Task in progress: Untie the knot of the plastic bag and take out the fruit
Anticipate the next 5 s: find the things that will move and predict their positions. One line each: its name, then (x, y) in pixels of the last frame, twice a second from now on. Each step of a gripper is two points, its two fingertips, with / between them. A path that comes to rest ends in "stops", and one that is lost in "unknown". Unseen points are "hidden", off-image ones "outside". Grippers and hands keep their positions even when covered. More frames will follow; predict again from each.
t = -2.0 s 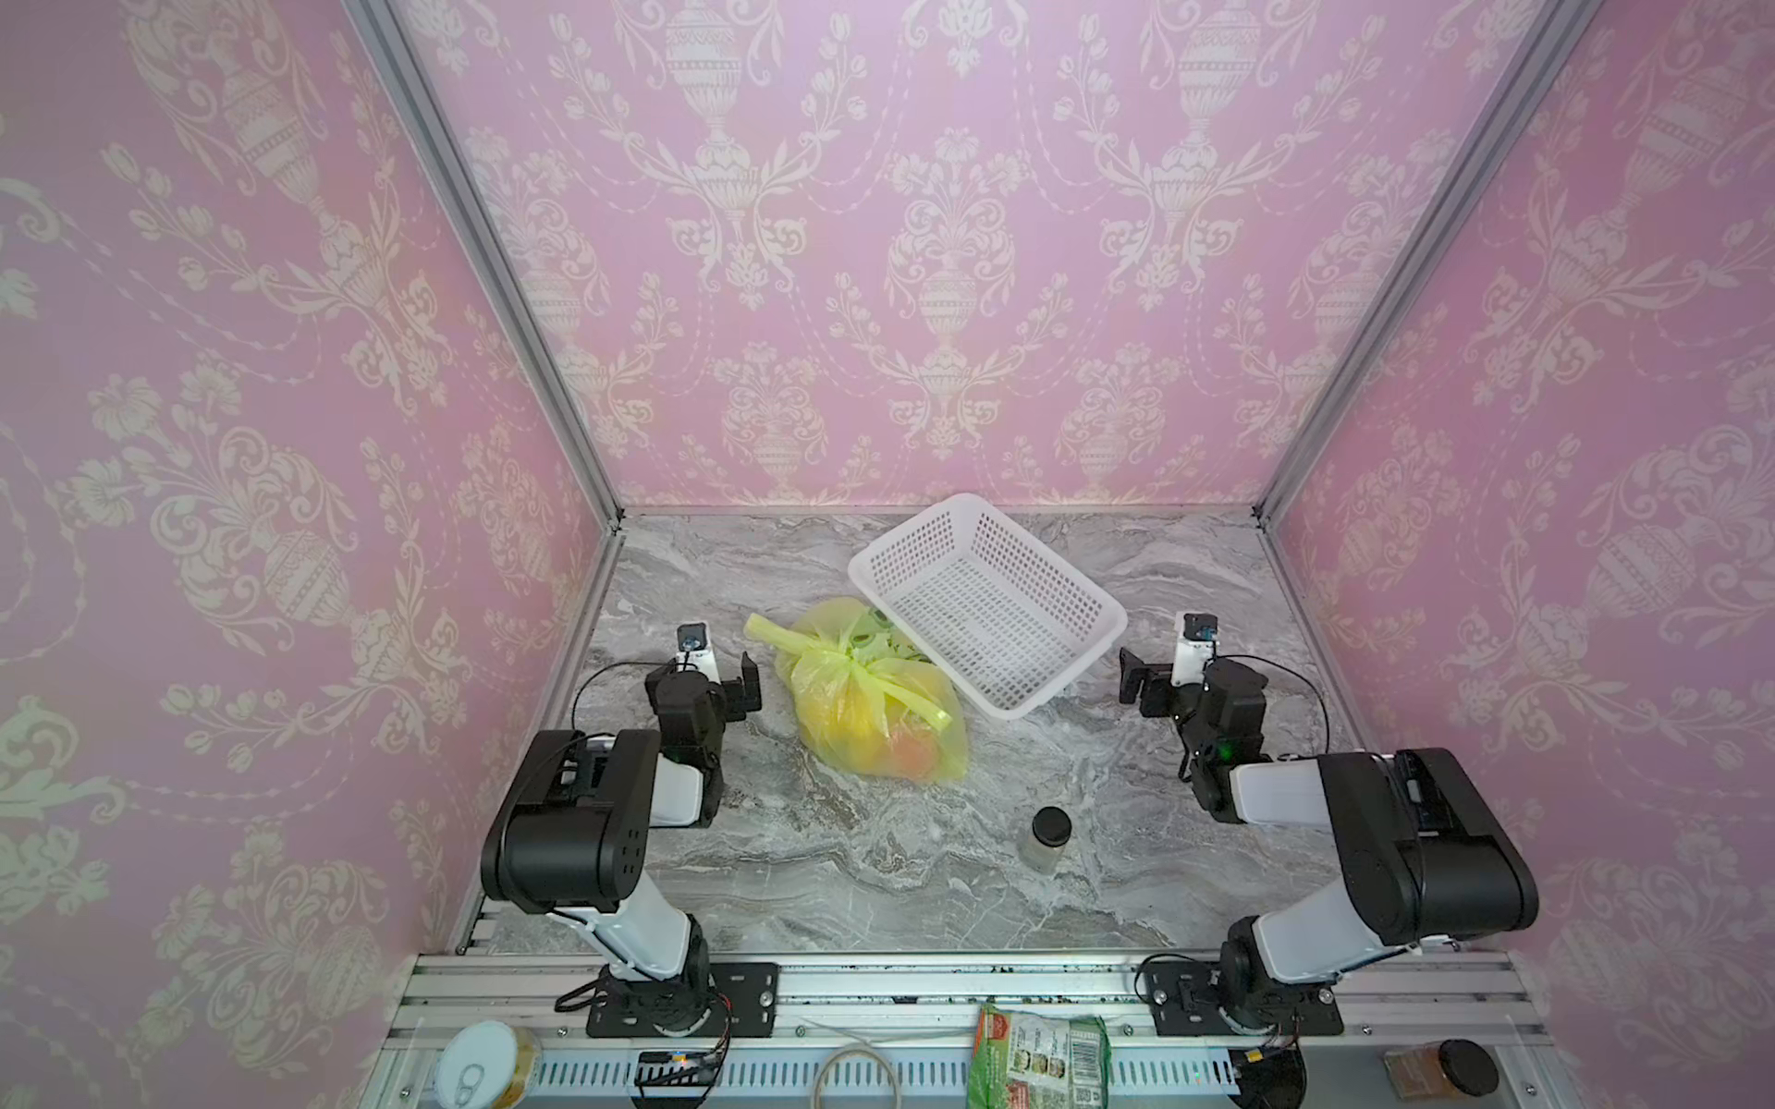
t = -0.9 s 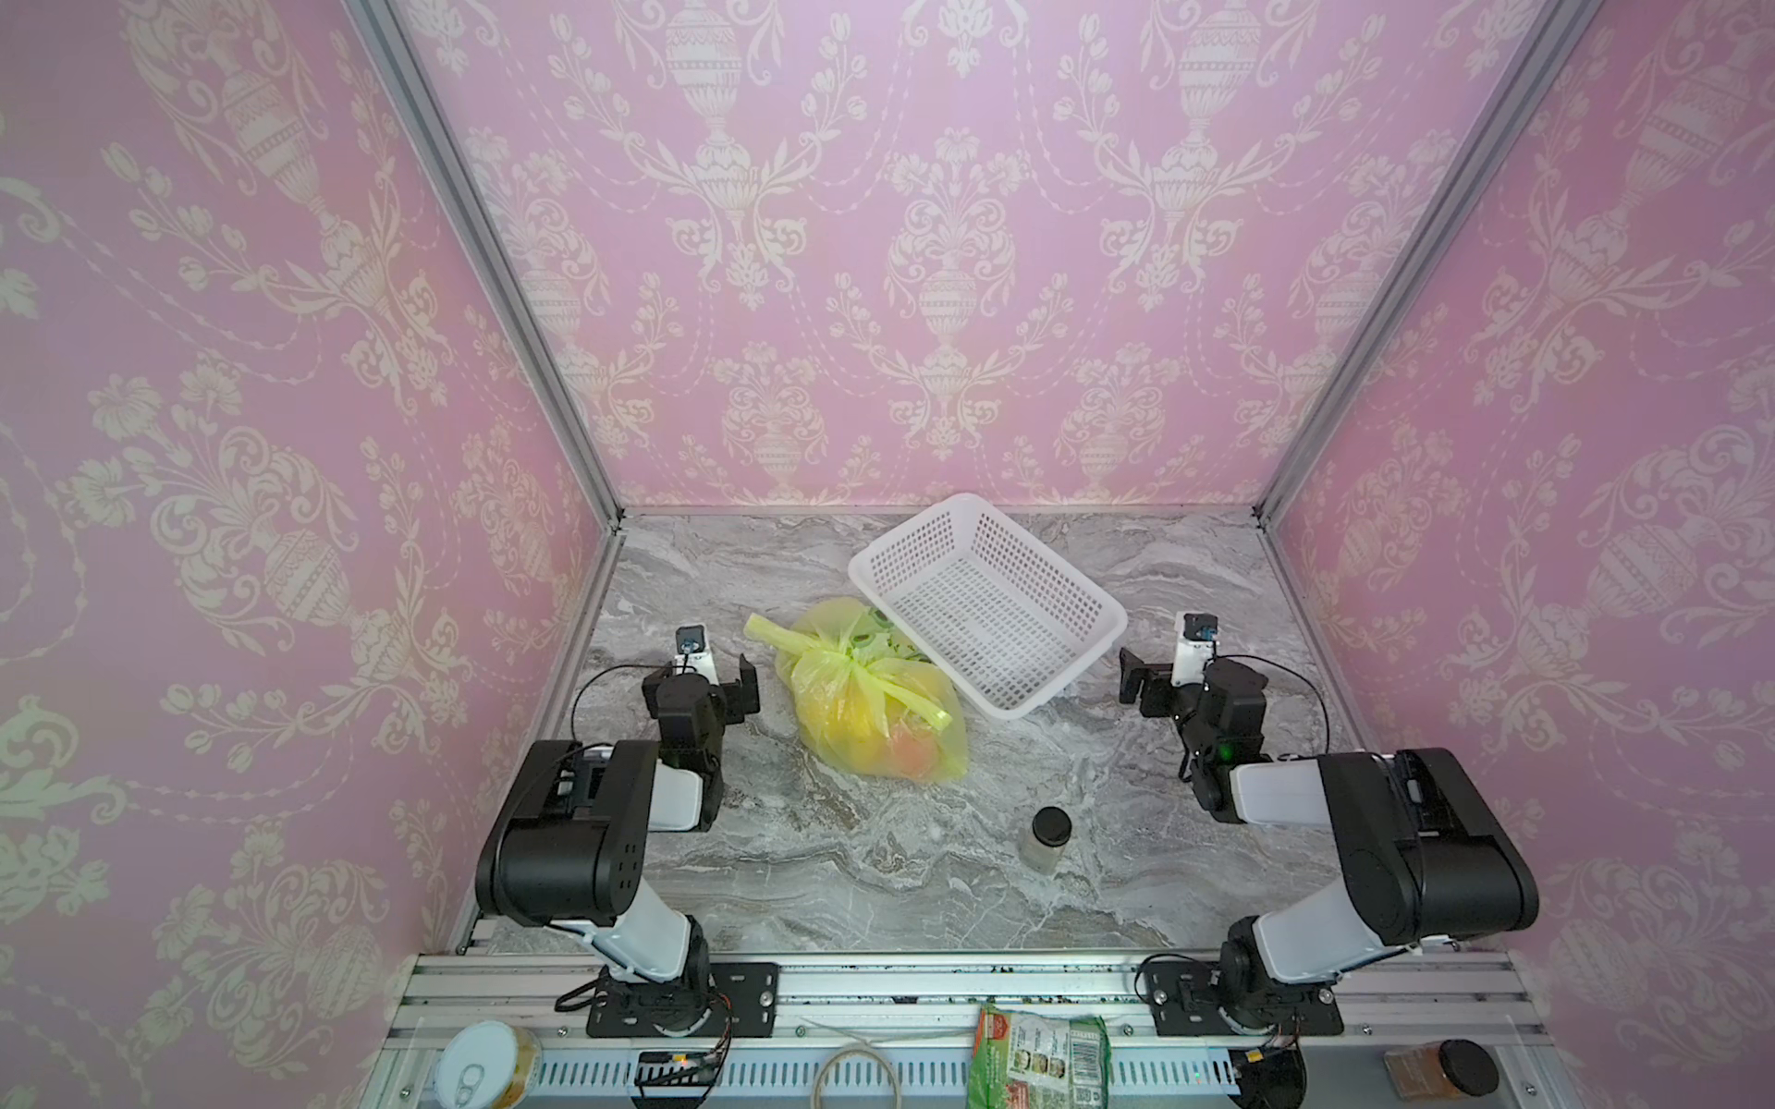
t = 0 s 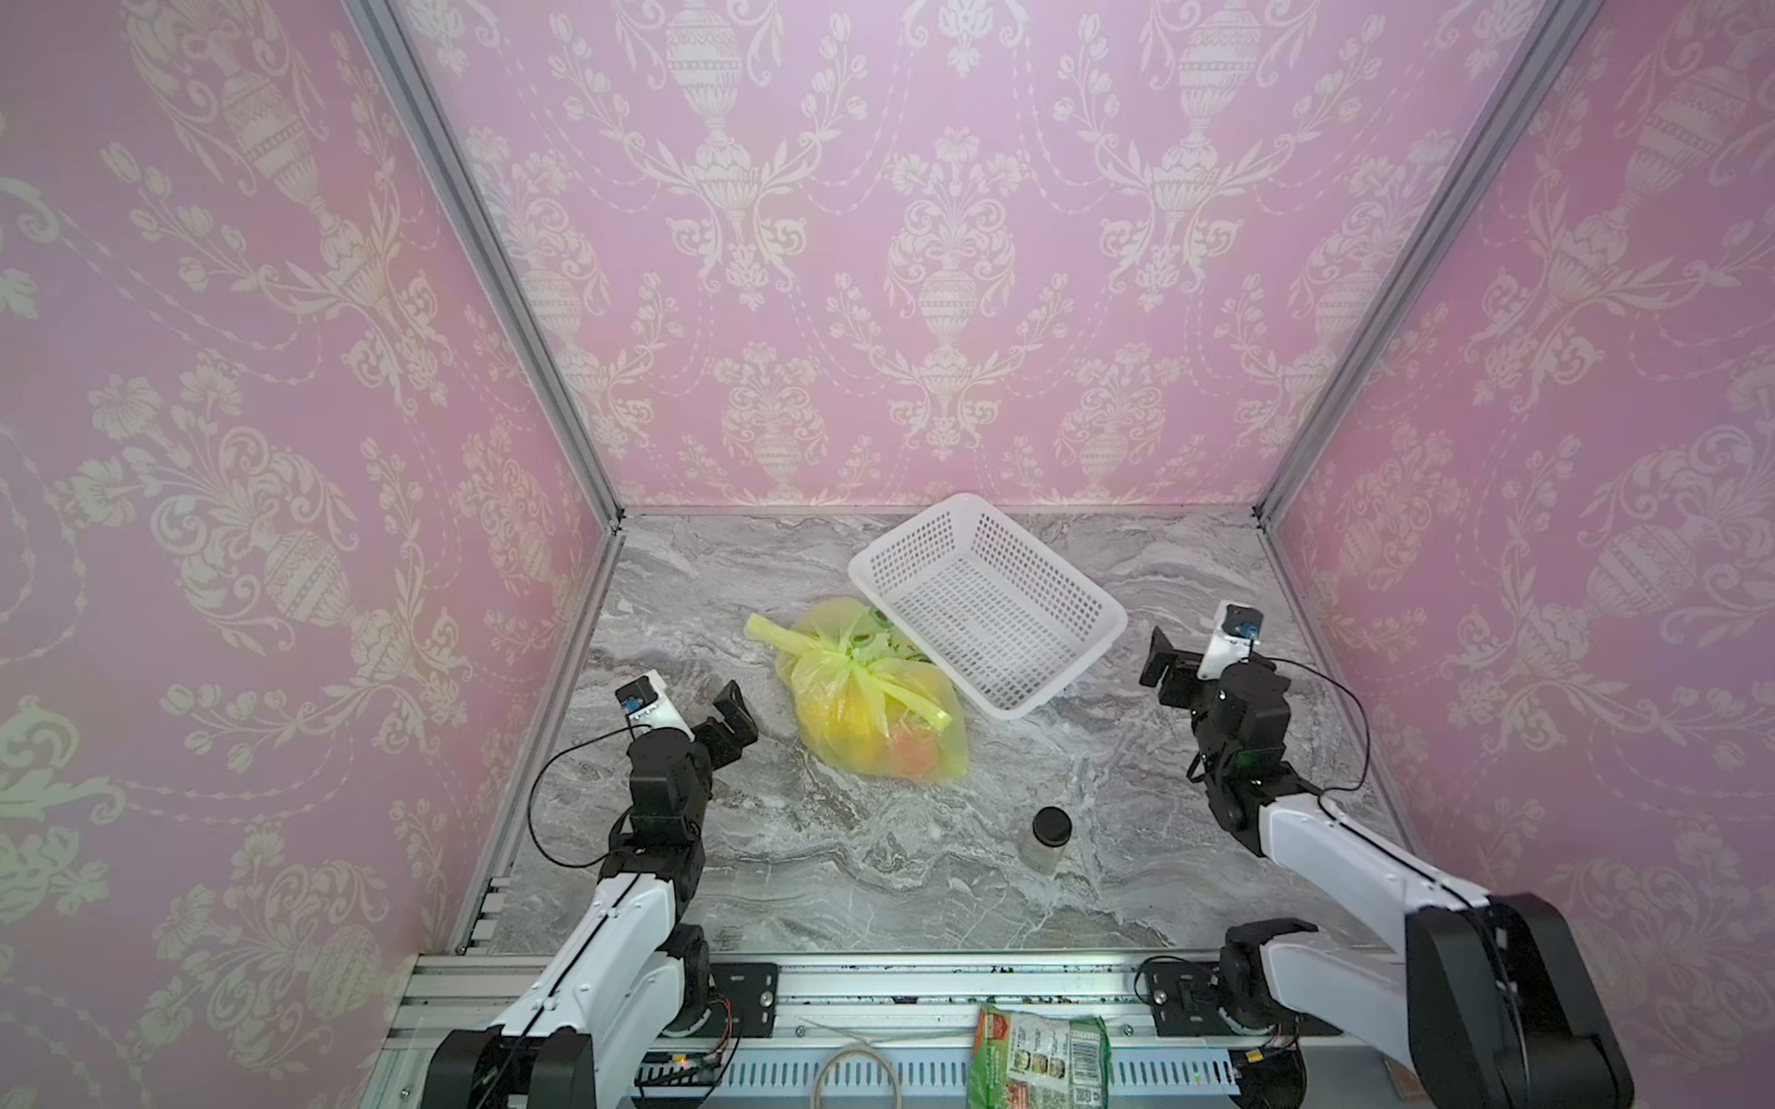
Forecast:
robot's left gripper: (674, 715)/(734, 686) (678, 711)/(737, 683) (681, 696)/(739, 667) (794, 617)/(850, 601) (773, 626)/(826, 608) (784, 653)/(835, 632) (781, 668)/(832, 647) (804, 663)/(861, 643) (821, 659)/(865, 644) (848, 659)/(848, 659) (841, 650)/(841, 650)
robot's right gripper: (1159, 631)/(1231, 643) (1195, 638)/(1243, 653) (1012, 623)/(1069, 607) (949, 611)/(1009, 591) (878, 695)/(926, 657) (847, 664)/(889, 635) (869, 639)/(869, 639) (883, 623)/(884, 623) (866, 627)/(890, 623) (866, 600)/(907, 595) (871, 607)/(871, 607)

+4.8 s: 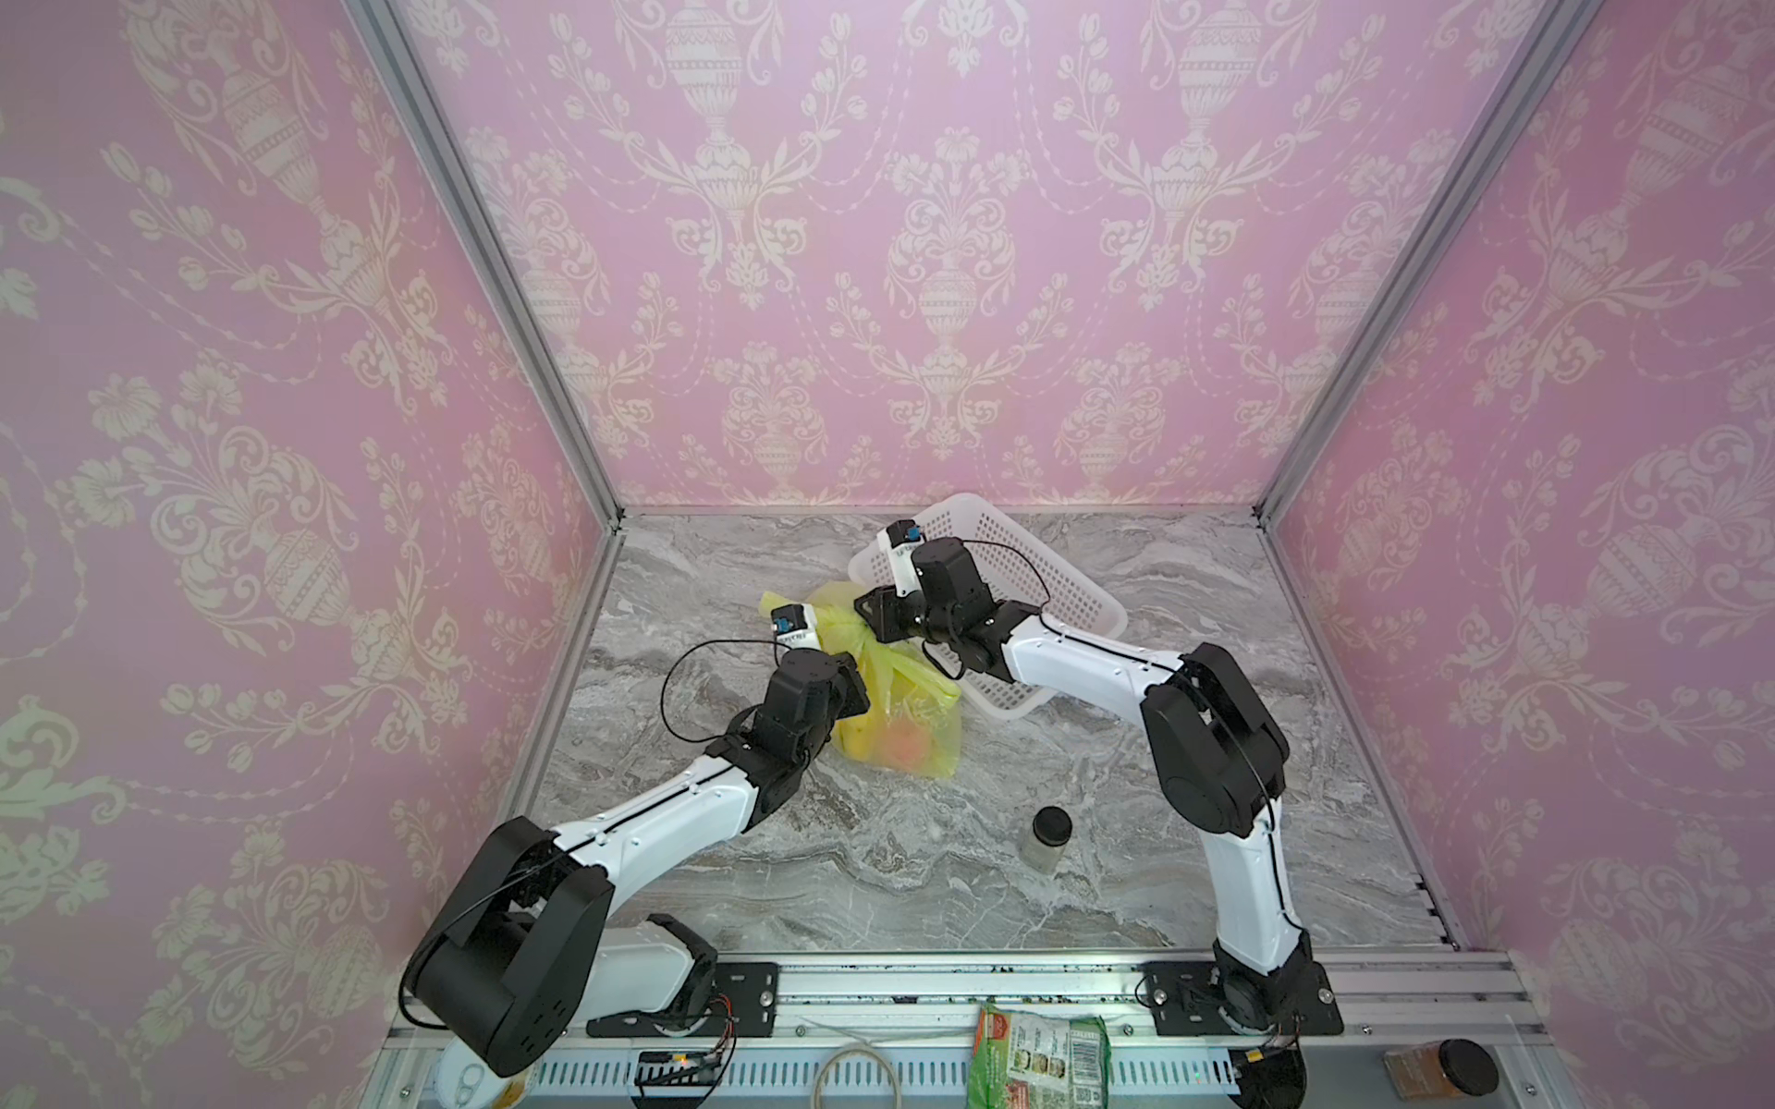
yellow plastic bag: (876, 682) (874, 693) (860, 710) (845, 725) (835, 729) stops
round yellow-orange fruit: (868, 713) (871, 710) (868, 725) (865, 740) (862, 746) (864, 747) (868, 751) (868, 751) (868, 751) (874, 760) (870, 777)
robot's left gripper: (848, 658)/(848, 658) (797, 647)/(797, 647) (757, 656)/(757, 656) (739, 670)/(739, 669) (734, 657)/(792, 633) (755, 662)/(807, 641) (775, 645)/(775, 645) (733, 671)/(788, 650) (750, 705)/(817, 690) (743, 655)/(815, 637) (788, 647)/(857, 637)
robot's right gripper: (858, 603)/(868, 601) (900, 611)/(900, 611) (930, 628)/(930, 628) (956, 631)/(963, 631) (882, 626)/(938, 596) (872, 652)/(907, 621) (907, 631)/(907, 631) (898, 623)/(943, 593) (877, 665)/(908, 637) (905, 657)/(905, 657) (905, 670)/(906, 670)

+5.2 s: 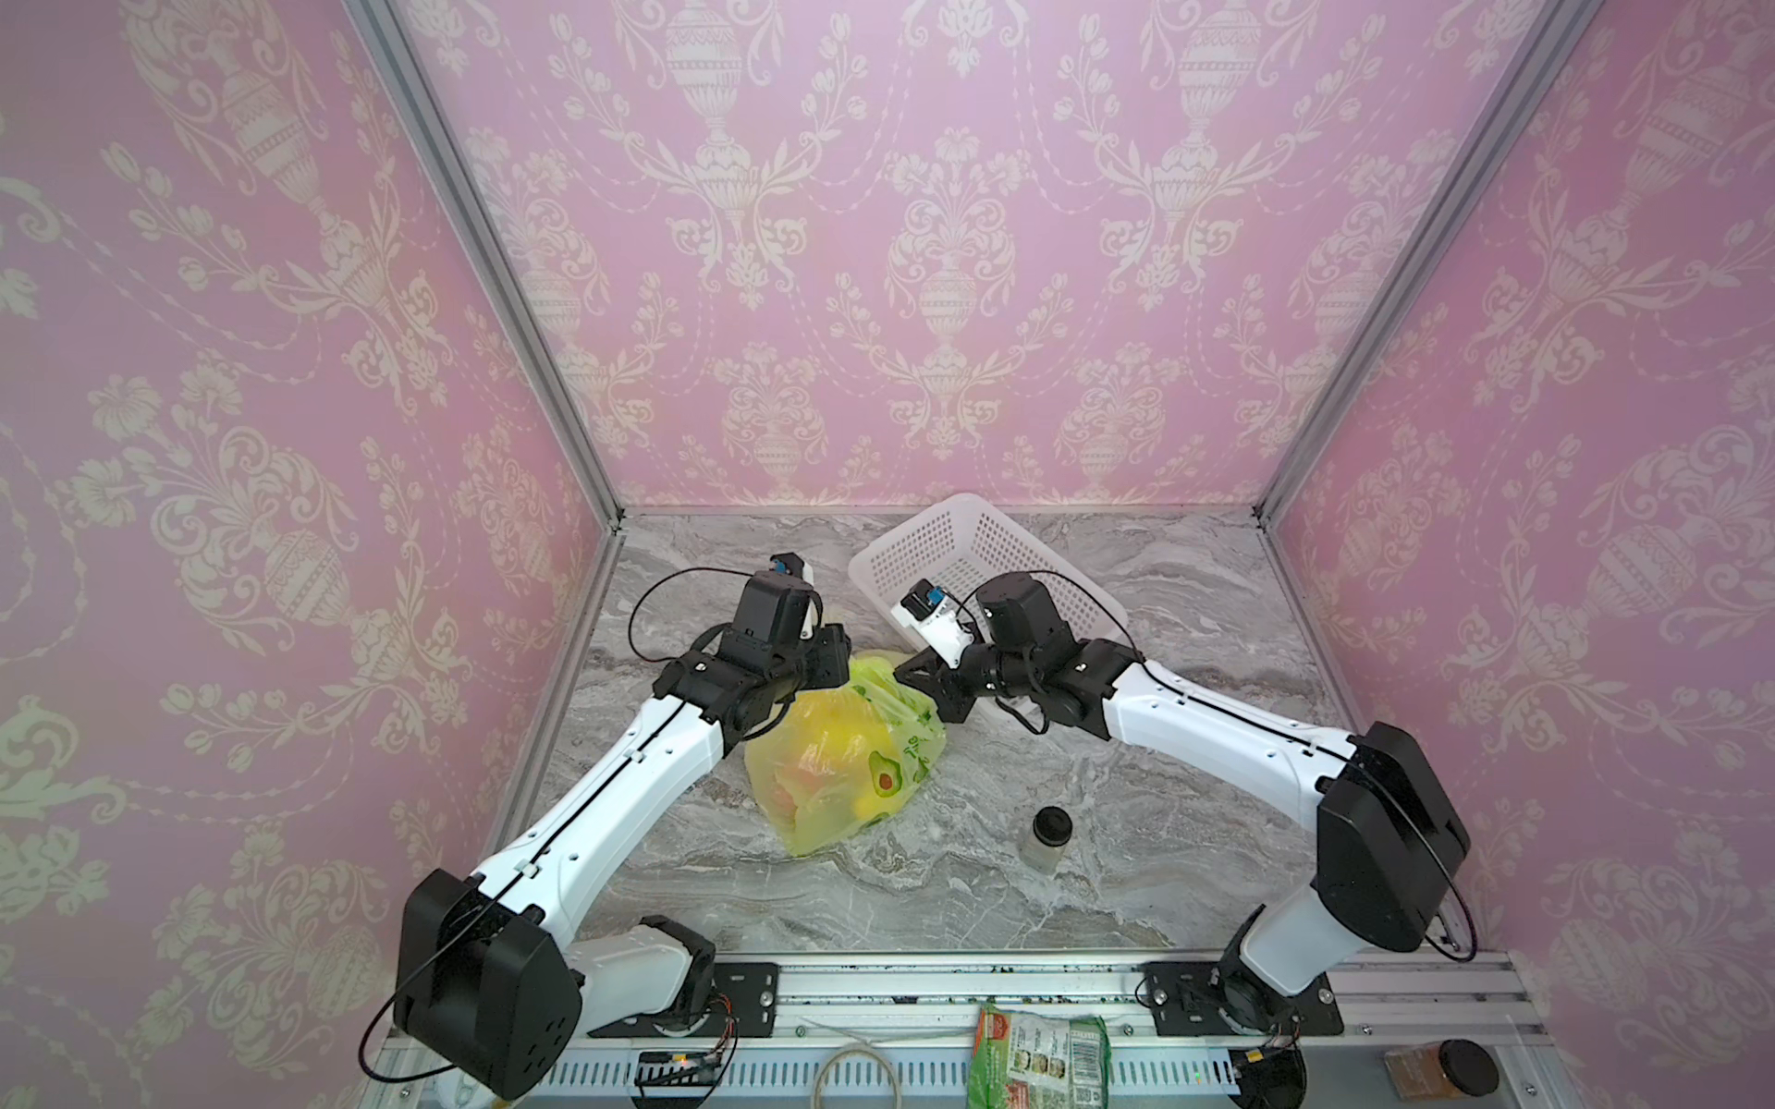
yellow plastic bag: (840, 743) (841, 734) (843, 725) (844, 718) (847, 716) (829, 687) (791, 635) (757, 591) (780, 664) (788, 686) (788, 693)
round yellow-orange fruit: (868, 785) (869, 785) (870, 785) (872, 785) (875, 789) (853, 764) (808, 714) (768, 657) (794, 715) (798, 733) (802, 735)
robot's left gripper: (812, 649)/(848, 646) (789, 649)/(789, 649) (705, 662)/(705, 662) (762, 643)/(763, 642) (769, 643)/(771, 642) (767, 642)/(769, 642) (744, 591)/(744, 591) (713, 533)/(714, 533) (706, 615)/(768, 592) (718, 526)/(793, 523) (750, 587)/(810, 612)
robot's right gripper: (896, 675)/(896, 674) (931, 664)/(931, 663) (974, 628)/(989, 620) (927, 641)/(977, 604) (864, 609)/(912, 579) (858, 623)/(897, 595) (866, 554)/(867, 554) (862, 515)/(862, 515) (894, 595)/(894, 595) (922, 603)/(932, 597) (907, 636)/(958, 597)

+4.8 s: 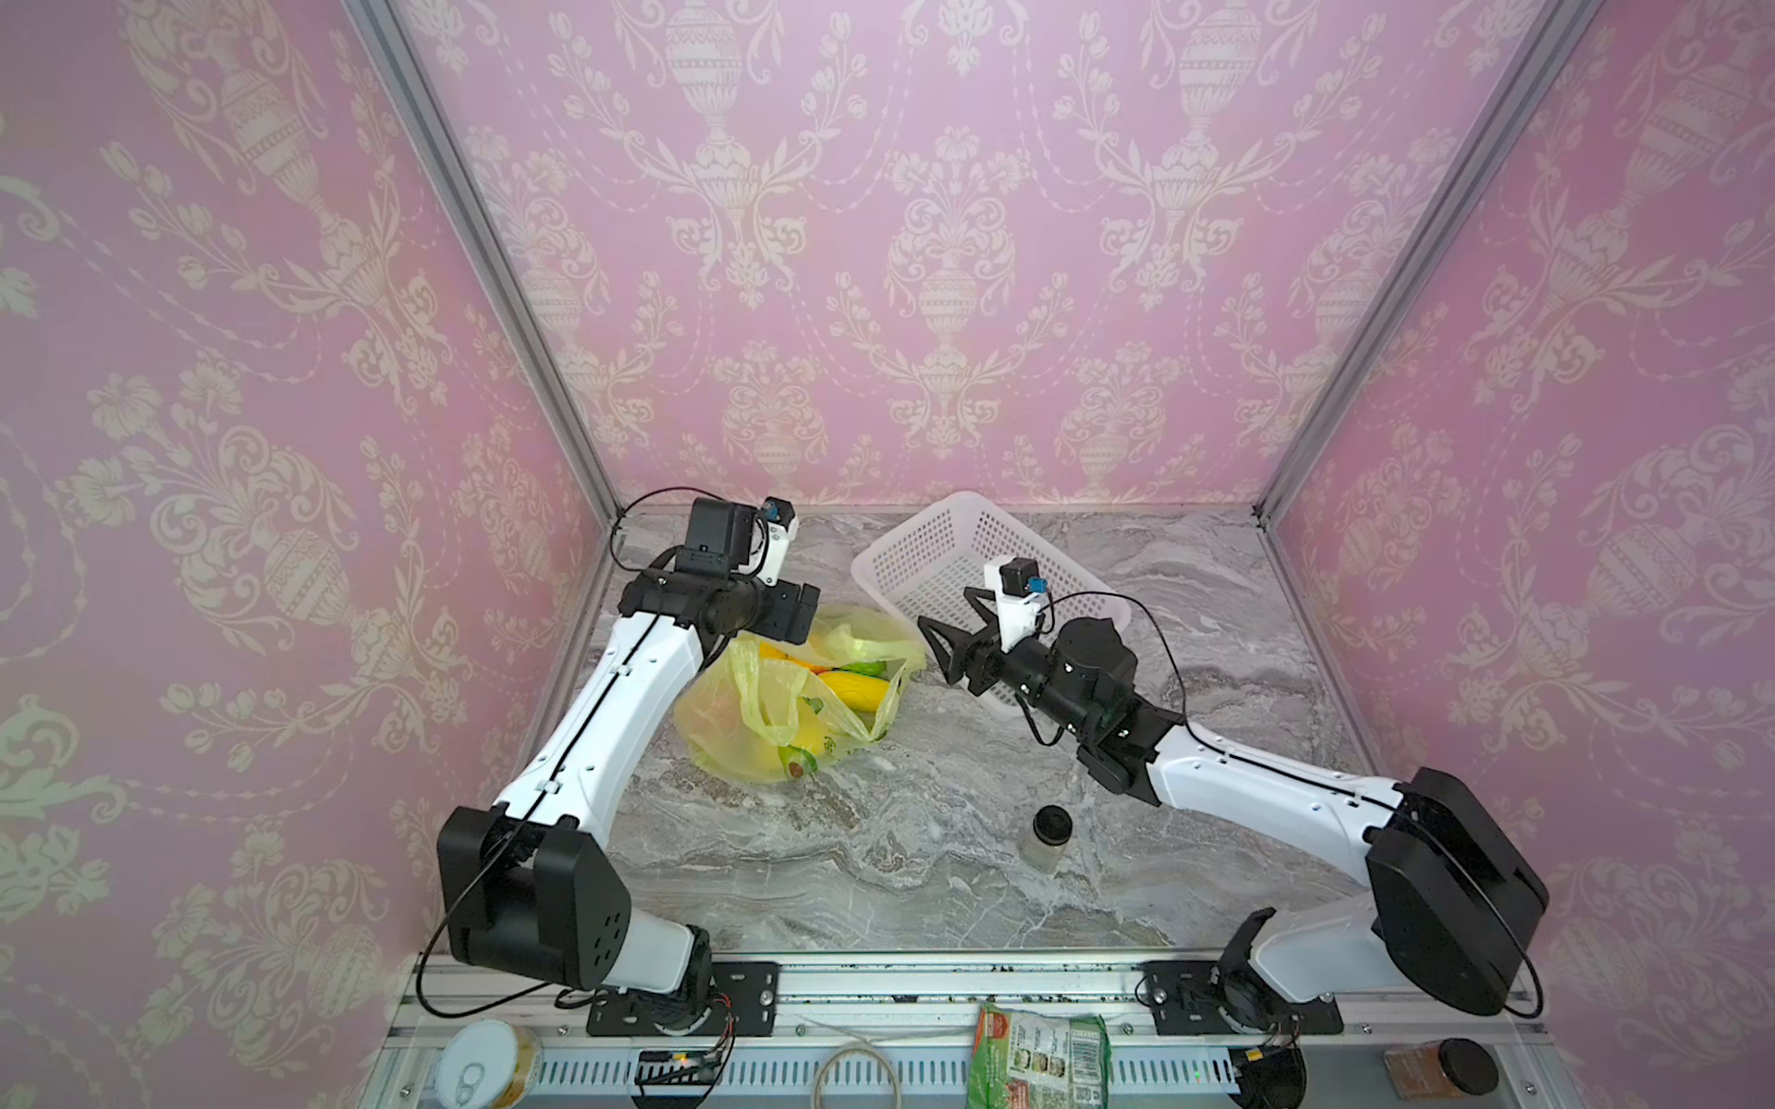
yellow plastic bag: (788, 693) (788, 693) (785, 693) (797, 683) (794, 676) (770, 631) (802, 638) (824, 653) (824, 654) (828, 647) (835, 635)
round yellow-orange fruit: (802, 735) (802, 735) (802, 735) (797, 735) (794, 731) (777, 690) (818, 684) (839, 696) (838, 697) (834, 688) (830, 677)
robot's left gripper: (751, 590)/(812, 609) (750, 590)/(808, 624) (746, 590)/(802, 626) (746, 595)/(799, 631) (760, 602)/(760, 602) (730, 479)/(730, 479) (826, 596)/(826, 596) (830, 584)/(830, 584) (838, 587)/(838, 587) stops
robot's right gripper: (919, 621)/(963, 593) (875, 673)/(915, 618) (873, 647)/(874, 645) (944, 609)/(944, 609) (940, 609)/(946, 606) (921, 613)/(976, 588) (931, 621)/(986, 588) (927, 650)/(980, 609) (891, 659)/(914, 635) (948, 619)/(949, 618) (970, 607)/(975, 605)

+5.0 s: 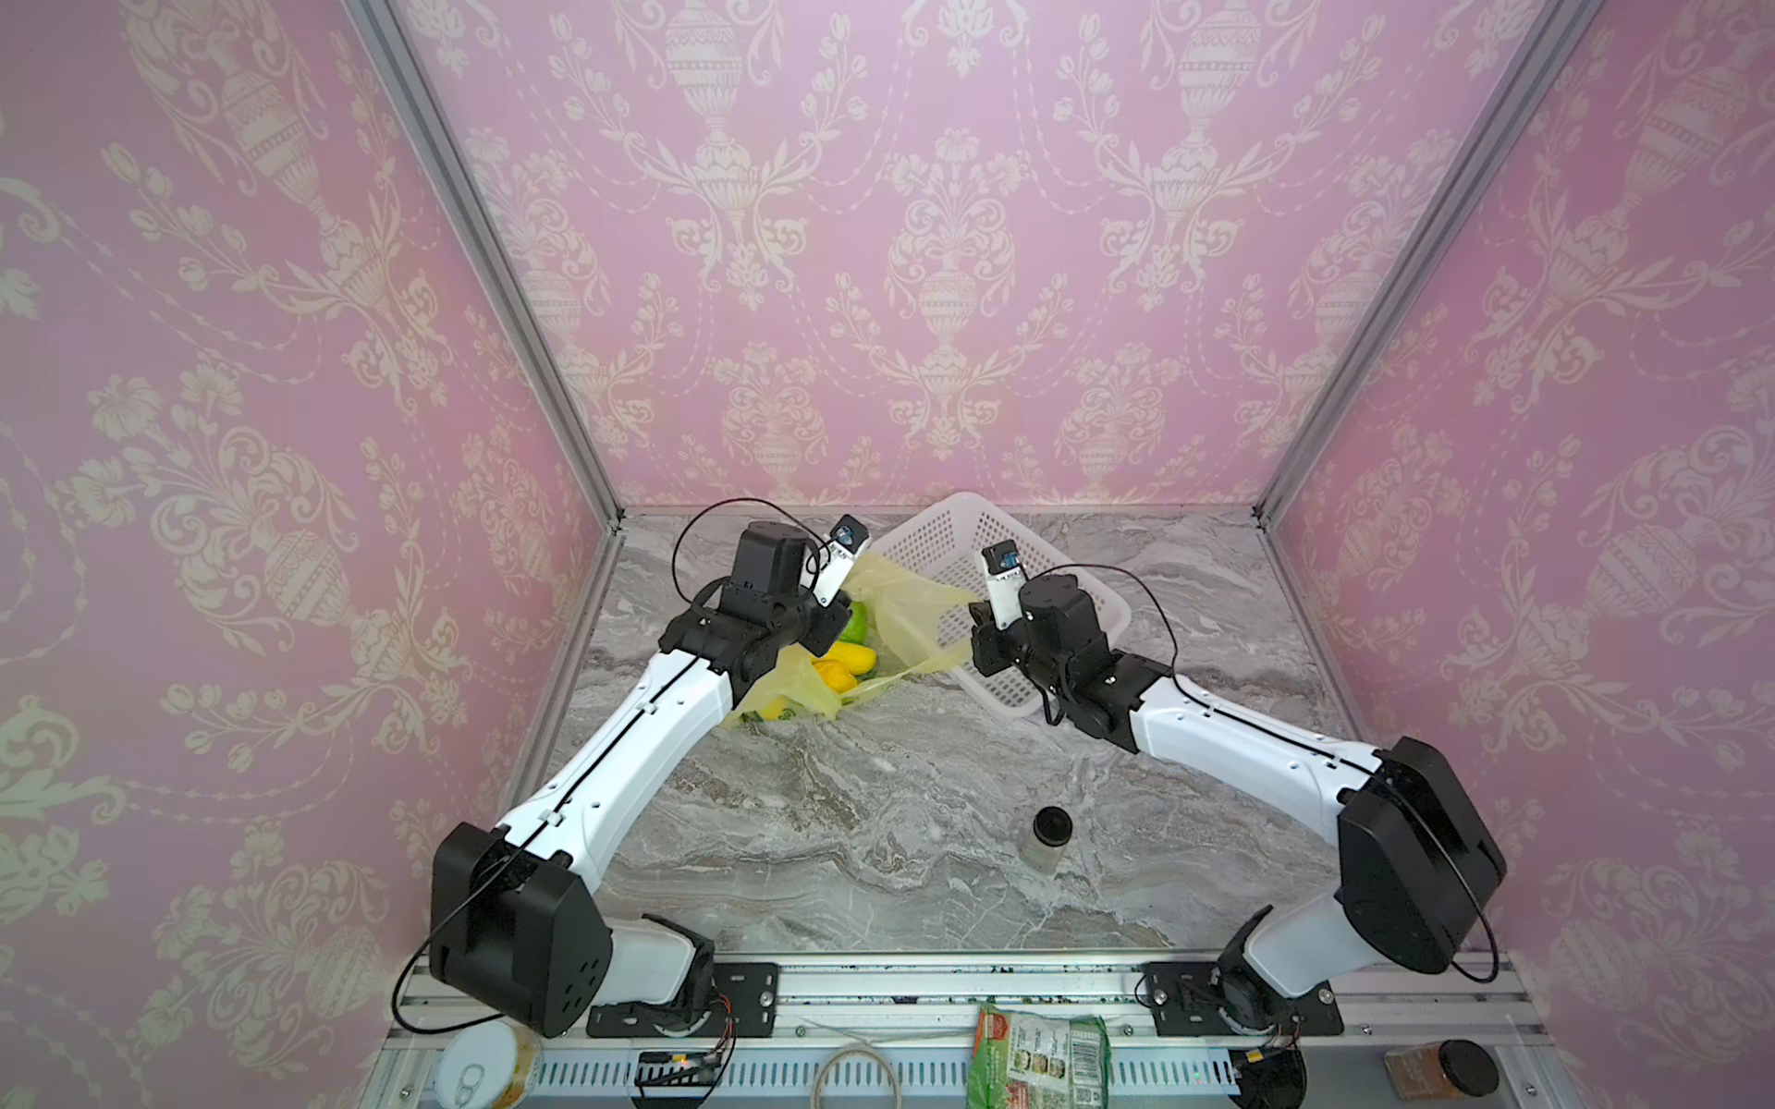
round yellow-orange fruit: (829, 676) (833, 680) (835, 680) (835, 676) (830, 676) (834, 681) (870, 690) (931, 685) (1033, 608) (1056, 584) hidden
robot's right gripper: (970, 607)/(972, 606) (937, 688)/(958, 659) (862, 682)/(868, 671) (849, 694)/(861, 672) (826, 710)/(856, 654) (828, 703)/(846, 671) (851, 702)/(869, 667) (916, 713)/(936, 672) (1027, 611)/(1062, 597) (1044, 577)/(1078, 579) (1029, 588)/(1063, 589)

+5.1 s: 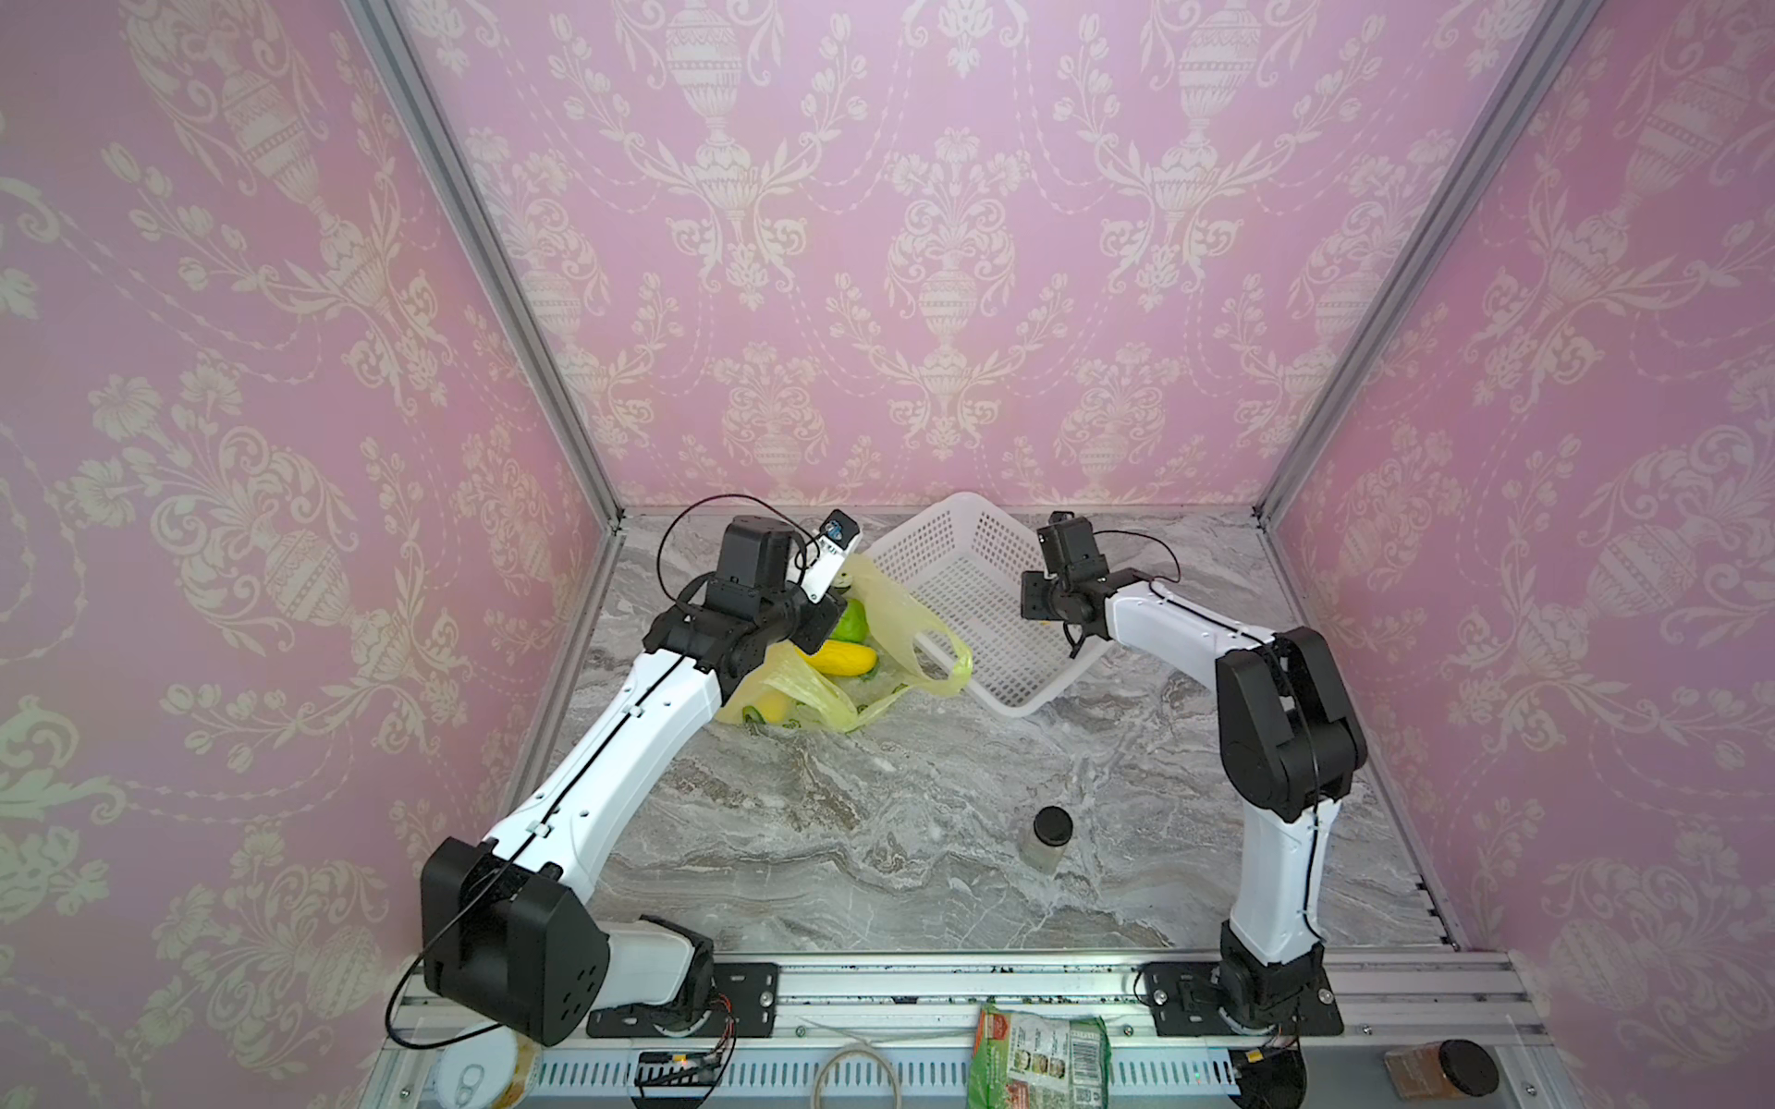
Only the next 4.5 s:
robot's right gripper: (1028, 593)/(1062, 594) (1020, 602)/(1074, 601) (1051, 566)/(1113, 582) (1068, 599)/(1120, 599) (946, 678)/(973, 634) (881, 694)/(900, 659) (861, 676)/(872, 654) (839, 672)/(855, 644) (839, 665)/(861, 629) (855, 673)/(867, 654)

